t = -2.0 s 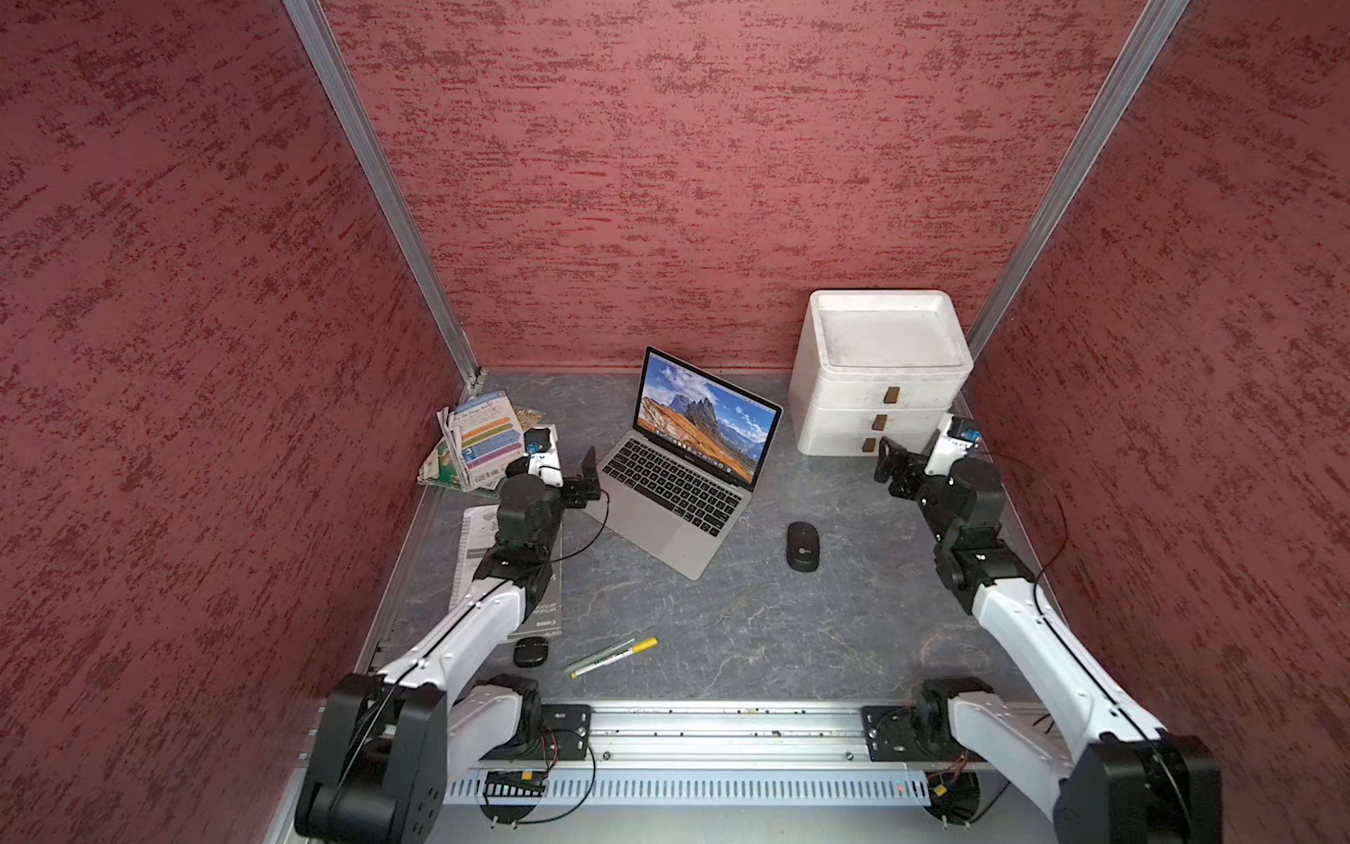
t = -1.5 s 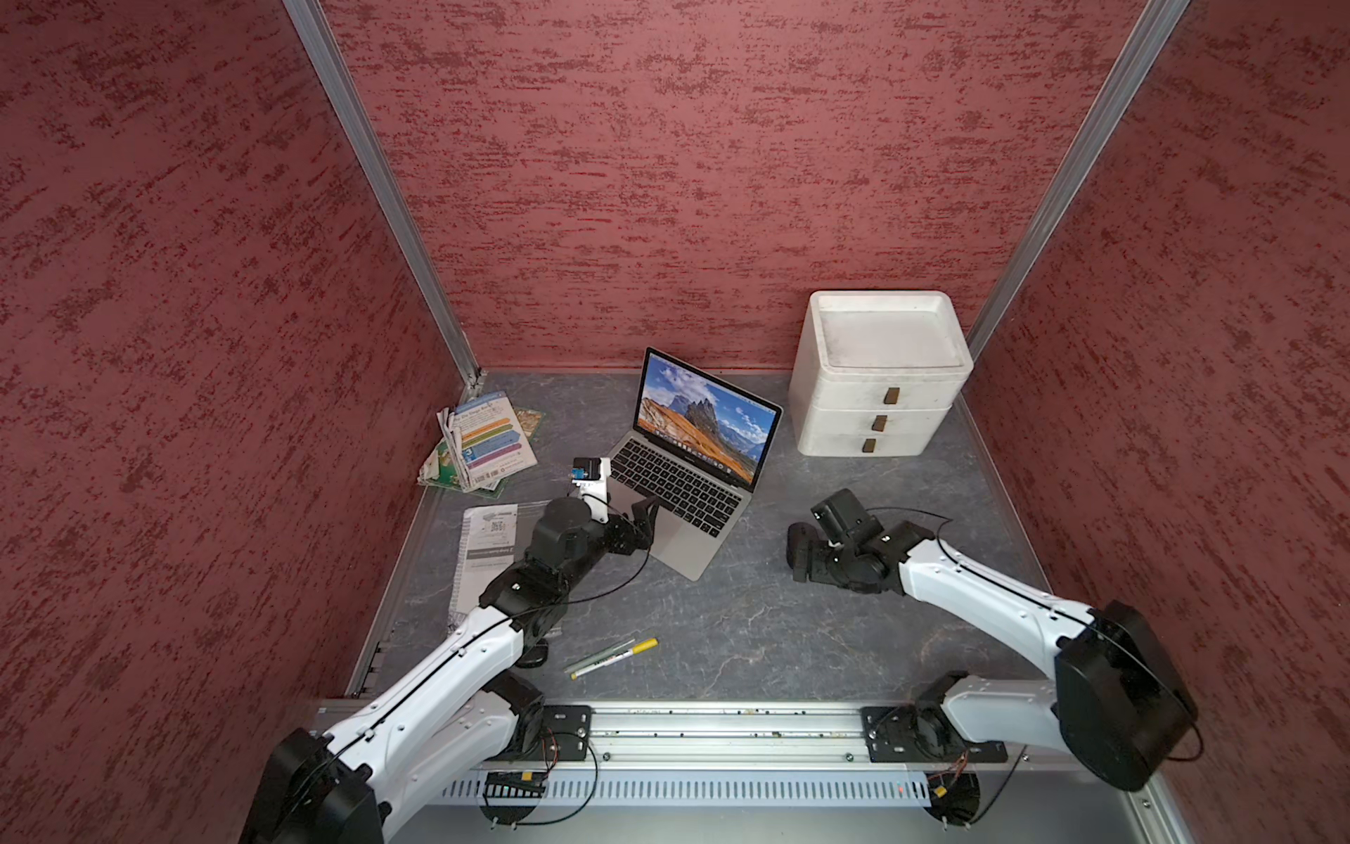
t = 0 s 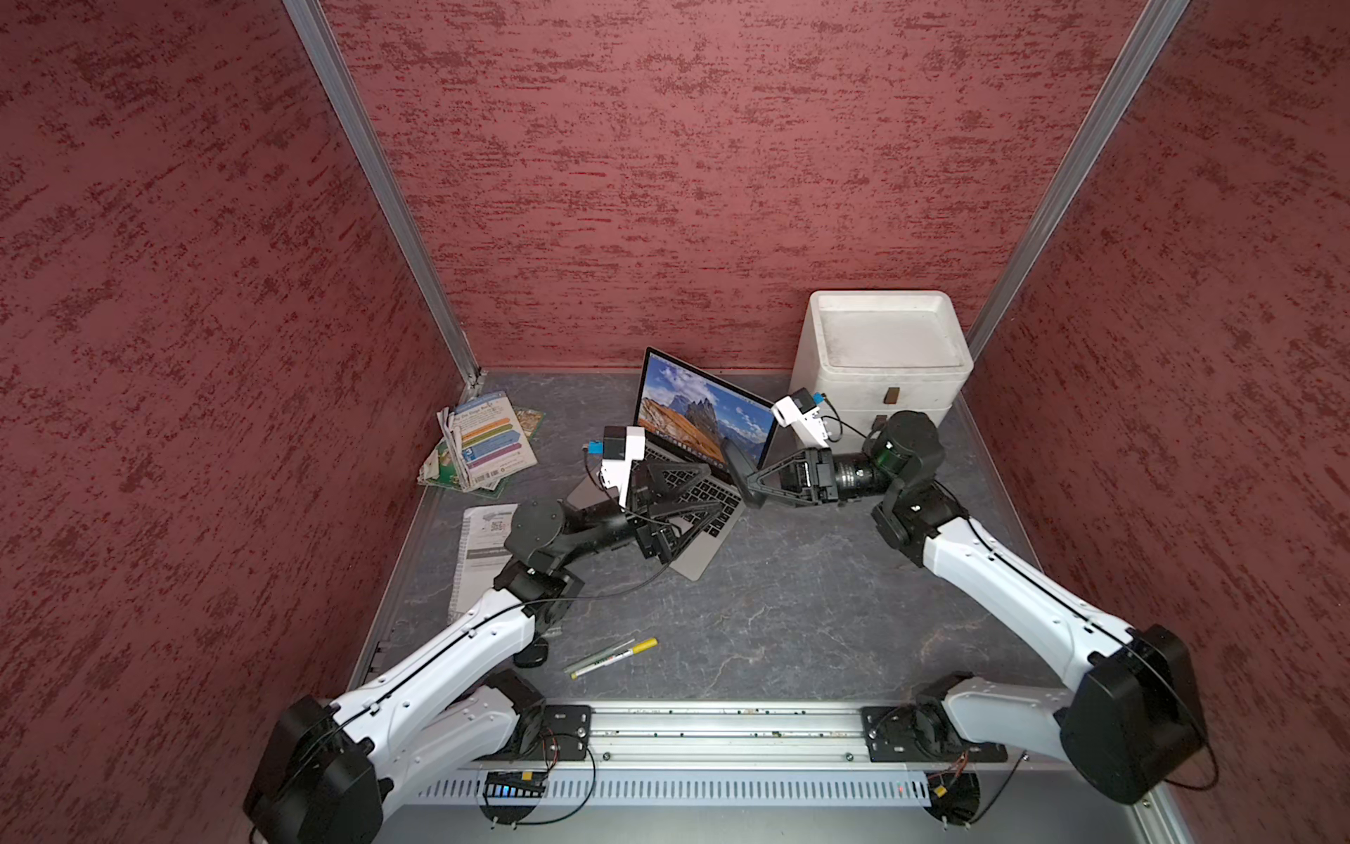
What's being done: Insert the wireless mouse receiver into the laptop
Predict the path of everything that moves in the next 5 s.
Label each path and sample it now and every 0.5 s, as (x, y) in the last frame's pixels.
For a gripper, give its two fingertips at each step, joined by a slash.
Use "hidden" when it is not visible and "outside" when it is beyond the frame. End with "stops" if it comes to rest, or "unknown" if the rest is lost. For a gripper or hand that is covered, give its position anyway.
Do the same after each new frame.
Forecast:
black wireless mouse: (742, 473) (738, 481) (743, 495) (739, 498) (730, 494) (726, 506) (735, 516) (733, 529) (720, 542) (724, 552) (727, 557)
black mouse battery cover: hidden hidden hidden hidden (753, 498) (747, 511) (756, 522) (759, 551) (754, 589) stops
robot's left gripper: (708, 467)/(719, 505) (729, 439)/(728, 495) (739, 463)/(730, 500) (737, 486)/(732, 505) (717, 480)/(721, 483) (715, 496)/(720, 493) (725, 508)/(731, 505) (722, 505)/(728, 502) (709, 537)/(717, 533) (714, 547)/(722, 542) (718, 550)/(725, 546)
robot's right gripper: (747, 481)/(738, 485) (755, 490)/(731, 492) (763, 501)/(738, 502) (771, 500)/(742, 502) (781, 477)/(773, 480) (753, 521)/(769, 519) (736, 525)/(751, 525) (738, 526)/(744, 527) (753, 567)/(777, 574) (758, 553)/(769, 565) (748, 558)/(755, 568)

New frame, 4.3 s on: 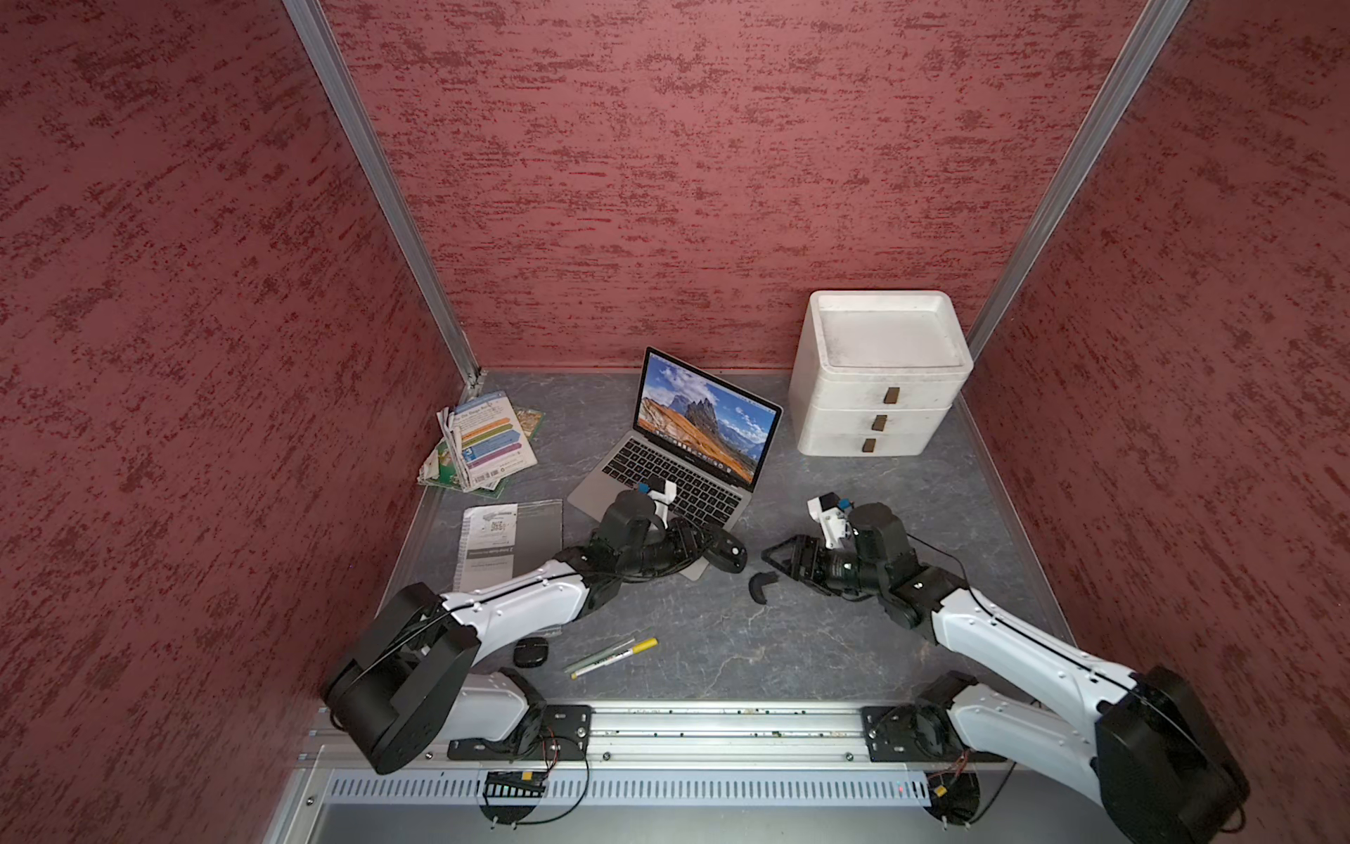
black wireless mouse: (719, 546) (726, 556) (728, 557) (728, 557) (730, 560) (732, 564) (727, 580) (732, 570) stops
tiny USB receiver: (736, 559) (741, 568) (742, 570) (742, 570) (745, 572) (747, 577) (740, 595) (747, 584) stops
robot's left gripper: (710, 542)/(718, 538) (718, 550)/(725, 546) (717, 550)/(725, 546) (720, 551)/(728, 546) (721, 553)/(729, 549) (723, 559)/(731, 555) (716, 573)/(724, 569) (723, 561)/(731, 557) stops
robot's right gripper: (763, 554)/(781, 565) (751, 557)/(759, 567) (748, 560)/(753, 568) (747, 559)/(752, 566) (747, 561)/(752, 568) (753, 556)/(756, 562) (763, 560)/(769, 570) (751, 576)/(758, 585) stops

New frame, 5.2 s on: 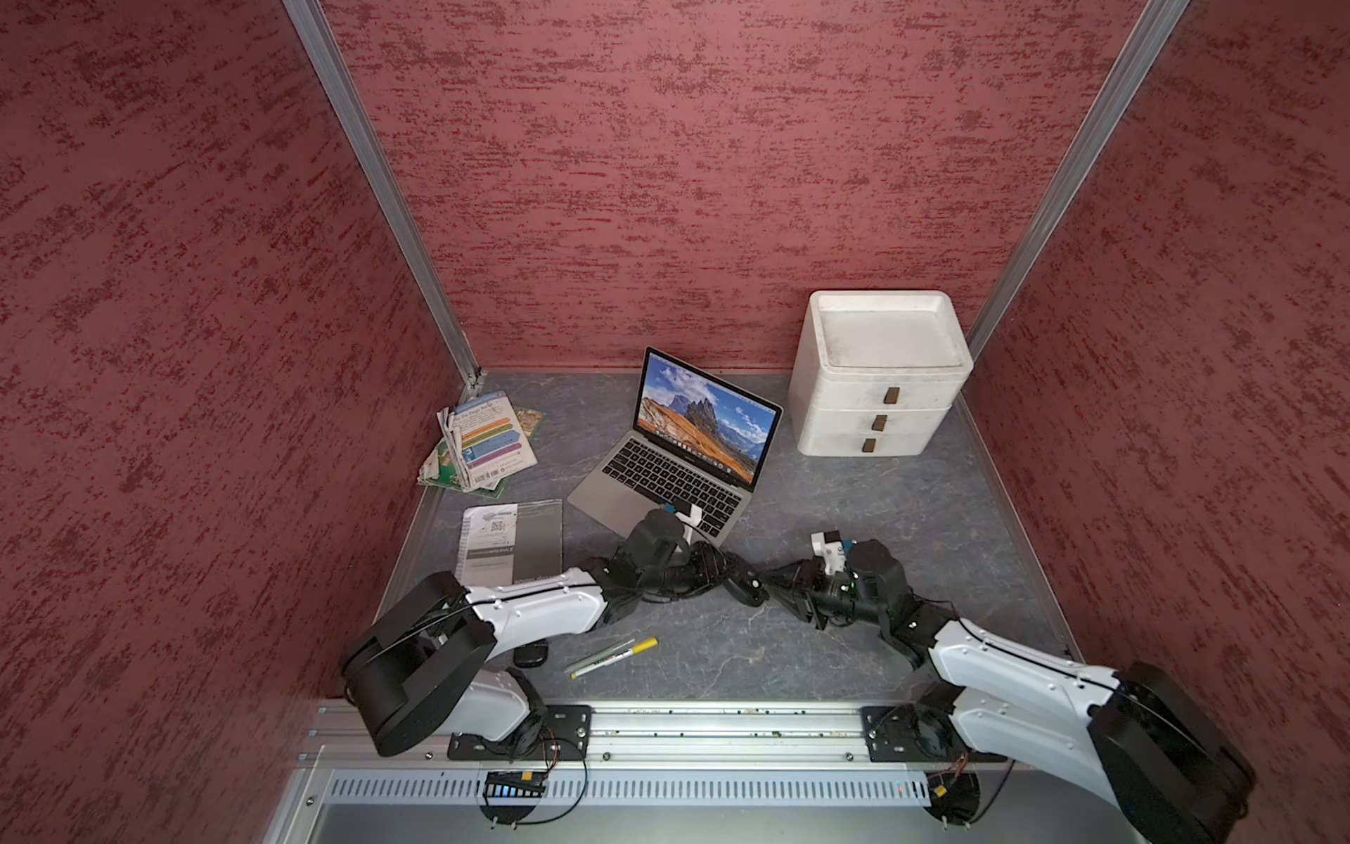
black wireless mouse: (740, 578) (732, 597) (738, 582) (735, 581) (736, 582) (740, 581) (738, 596) (716, 606) (693, 610) stops
robot's left gripper: (731, 573)/(739, 568) (722, 590)/(731, 586) (725, 575)/(733, 570) (725, 573)/(732, 568) (728, 576)/(735, 572) (729, 577)/(737, 571) (730, 573)/(737, 568) (710, 610)/(719, 604) (669, 611)/(692, 601) (676, 564)/(719, 581) (735, 591)/(759, 612)
robot's right gripper: (760, 576)/(764, 585) (764, 560)/(767, 570) (759, 580)/(765, 591) (755, 581)/(760, 590) (754, 583)/(759, 591) (756, 580)/(760, 587) (761, 574)/(764, 580) (763, 552)/(766, 558) (764, 580)/(784, 586) (787, 558)/(811, 567) (806, 553)/(827, 565)

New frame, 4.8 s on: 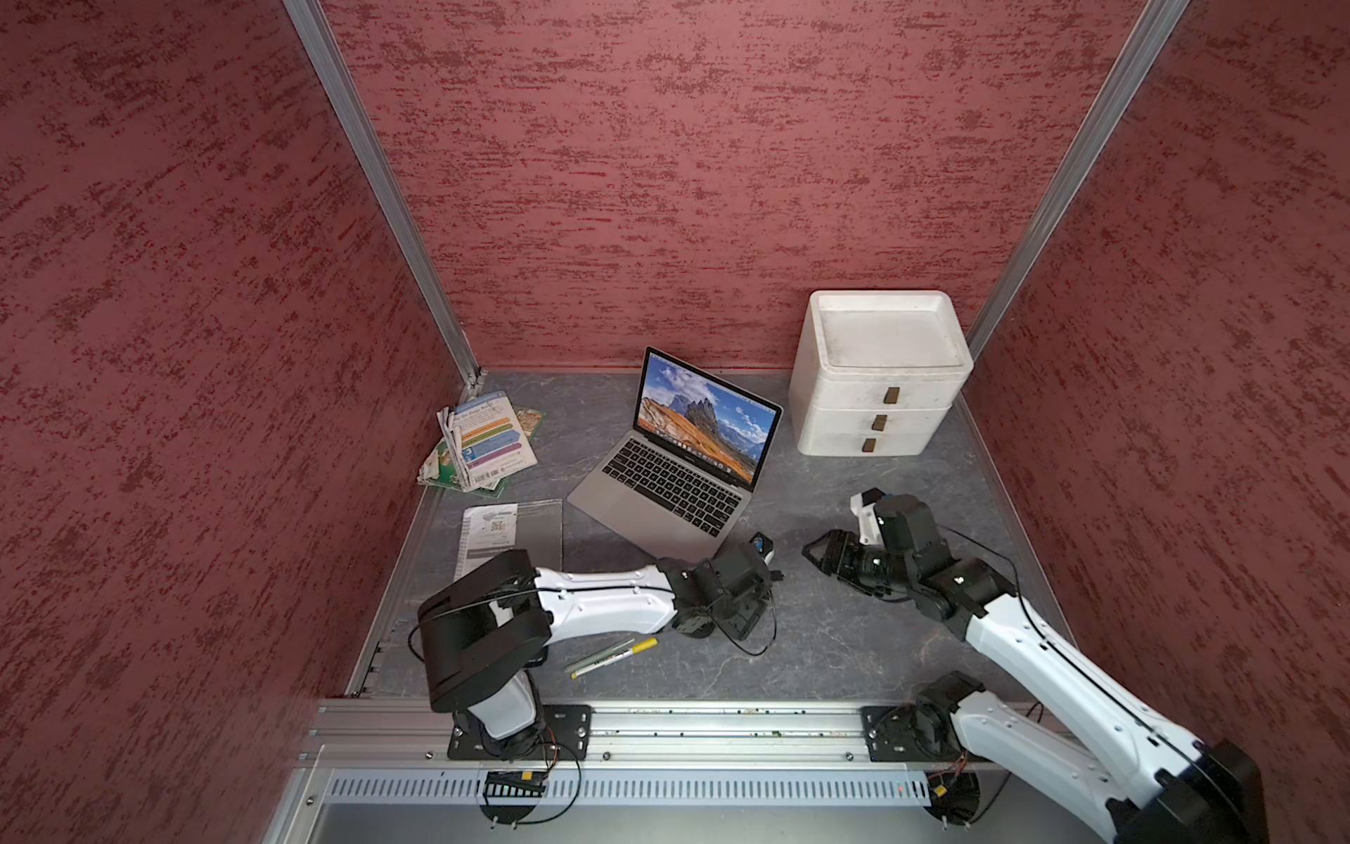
tiny USB receiver: hidden hidden hidden hidden (757, 599) hidden hidden hidden hidden (753, 546) (749, 538)
robot's left gripper: (728, 587)/(757, 611) (744, 596)/(760, 609) (751, 599)/(759, 608) (755, 605)/(757, 607) (731, 568)/(738, 572) (685, 554)/(703, 556) (674, 556)/(692, 557) (685, 561)/(703, 564) (726, 556)/(750, 565) (735, 545)/(756, 551) (740, 537)/(747, 539)
robot's right gripper: (804, 551)/(826, 562) (804, 559)/(825, 571) (802, 557)/(822, 570) (802, 553)/(821, 566) (796, 564)/(815, 573) (758, 598)/(782, 602) (751, 596)/(768, 598) (757, 596)/(765, 597) (761, 552)/(766, 557) (752, 536)/(756, 542) (746, 531)/(750, 537)

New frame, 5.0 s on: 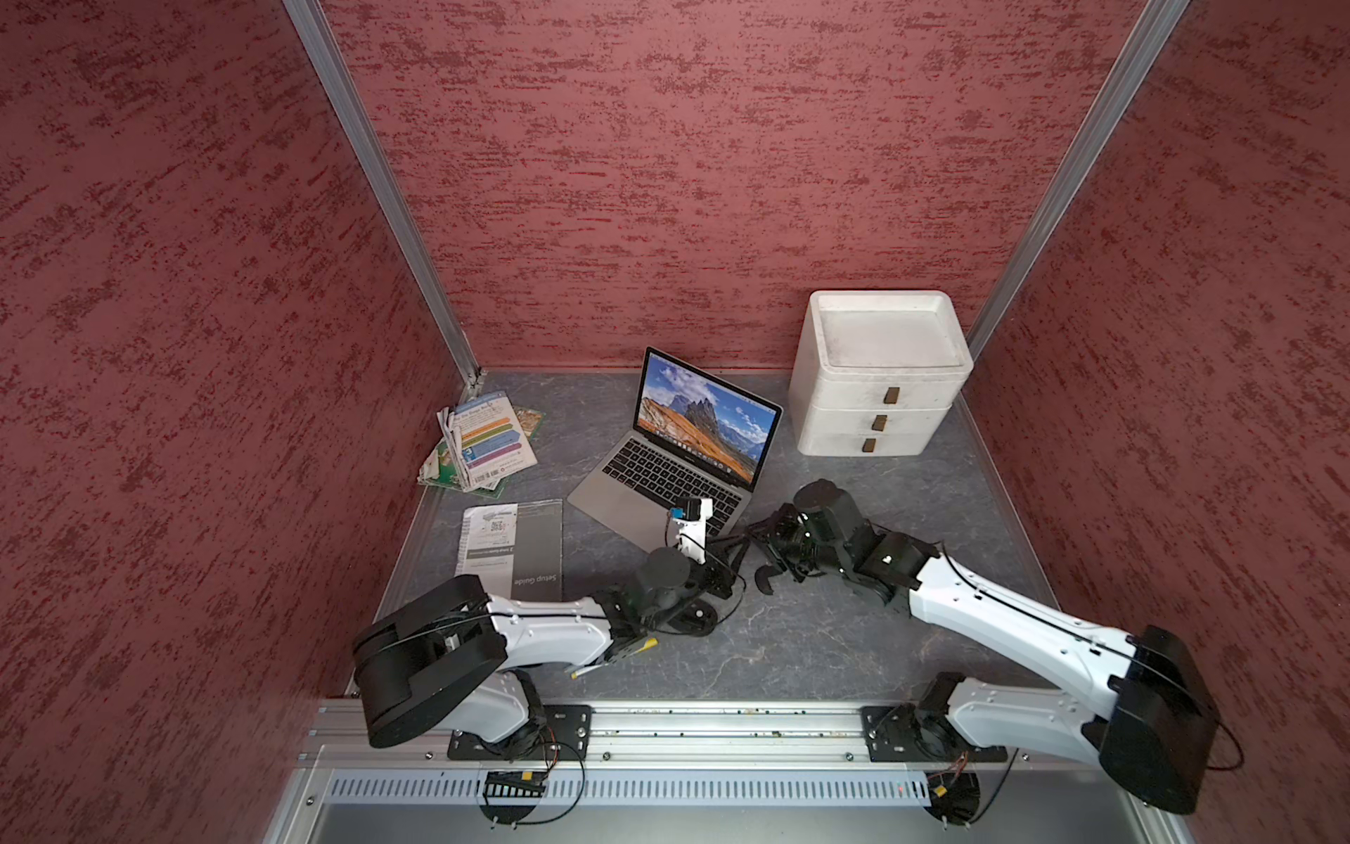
tiny USB receiver: (749, 538) (749, 538) (764, 550) (770, 568) (769, 569) (768, 570) (768, 553) (771, 538) (770, 538) (769, 541) (752, 542)
robot's left gripper: (740, 537)/(747, 539) (748, 539)/(748, 539) (762, 552)/(762, 552) (770, 568)/(770, 569) (772, 575)/(772, 575) (765, 562)/(774, 586) (703, 502)/(725, 511) (758, 542)/(767, 537) (767, 541)/(769, 539) (767, 536)/(767, 536) (748, 534)/(748, 534)
robot's right gripper: (746, 531)/(750, 537) (747, 532)/(753, 539) (770, 522)/(791, 528) (777, 571)/(786, 572) (778, 572)/(780, 574) (776, 570)/(777, 571) (771, 551)/(773, 545) (771, 542)/(774, 532) (769, 545)/(772, 535) (767, 549)/(770, 540) (774, 560)/(785, 523)

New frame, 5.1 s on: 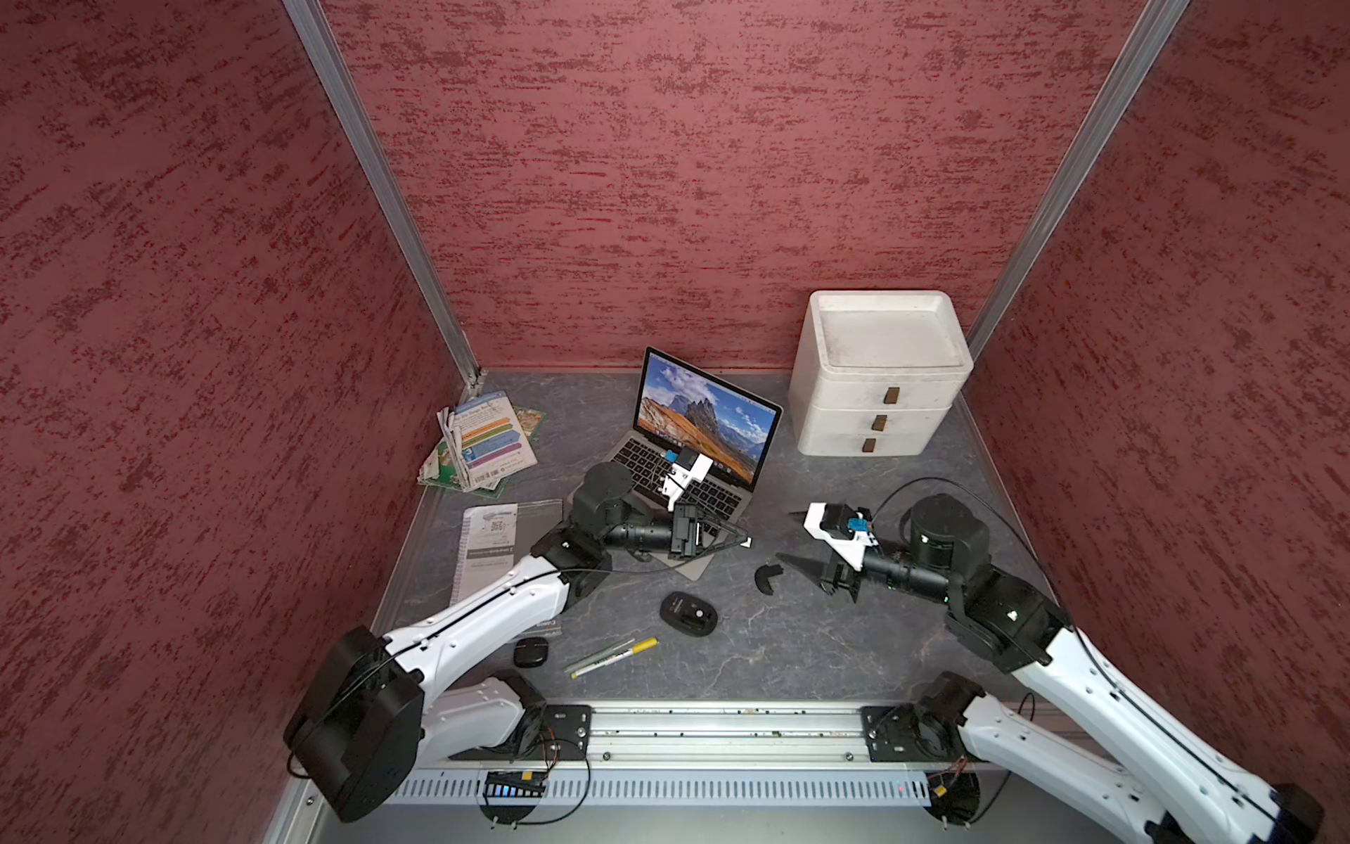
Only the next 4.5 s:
robot's left gripper: (746, 537)/(746, 537) (744, 543)/(744, 543) (744, 543)/(745, 543) (745, 543)/(745, 543) (746, 544)/(746, 544) (664, 496)/(686, 481) (605, 452)/(637, 435) (607, 440)/(638, 425) stops
robot's right gripper: (777, 556)/(788, 520) (753, 568)/(762, 538) (752, 559)/(759, 537) (750, 558)/(755, 543) (751, 559)/(753, 549) (754, 534)/(758, 527) (753, 525)/(758, 521) stops

